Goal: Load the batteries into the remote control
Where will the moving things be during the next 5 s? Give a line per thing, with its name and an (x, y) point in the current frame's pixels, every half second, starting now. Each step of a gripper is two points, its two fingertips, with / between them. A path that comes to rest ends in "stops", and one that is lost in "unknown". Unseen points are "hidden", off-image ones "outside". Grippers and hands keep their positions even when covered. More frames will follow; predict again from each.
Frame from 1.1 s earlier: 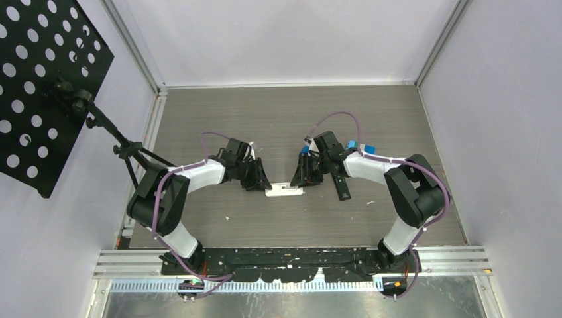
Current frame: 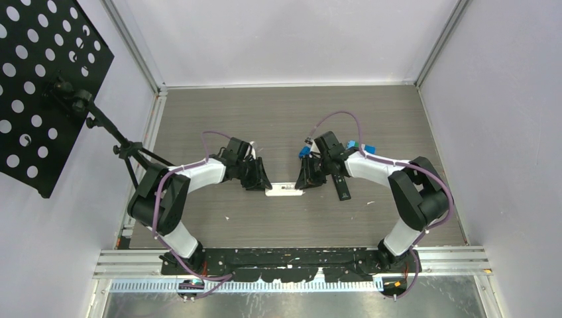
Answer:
white remote control: (284, 189) (284, 189) (284, 189) (284, 189) (284, 189) (284, 189) (285, 189) (286, 186) (291, 184) (315, 183) (320, 186)
robot's left gripper: (265, 188)/(271, 186) (265, 188)/(271, 186) (265, 188)/(271, 186) (265, 188)/(271, 186) (265, 188)/(271, 186) (247, 170)/(266, 166) (227, 167)/(251, 160) (223, 170)/(248, 164) stops
robot's right gripper: (296, 187)/(299, 188) (296, 187)/(297, 187) (293, 185)/(299, 186) (294, 183)/(297, 184) (292, 186)/(294, 186) (286, 181)/(301, 174) (282, 193)/(292, 179) (285, 191)/(294, 180) (293, 193)/(300, 186) (317, 192)/(328, 187) (313, 194)/(332, 187)

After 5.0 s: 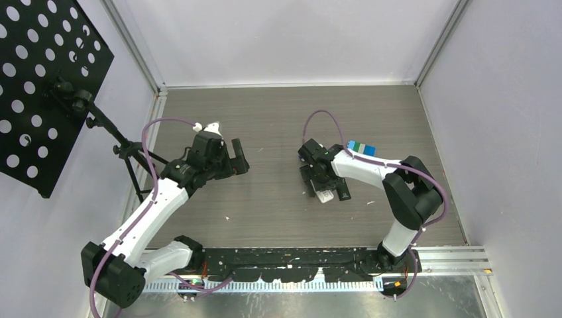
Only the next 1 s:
robot's left gripper: (222, 171)/(247, 165) (209, 168)/(235, 163) (178, 163)/(206, 163)
robot's right gripper: (314, 195)/(332, 188) (346, 157)/(373, 157) (455, 152)/(488, 166)

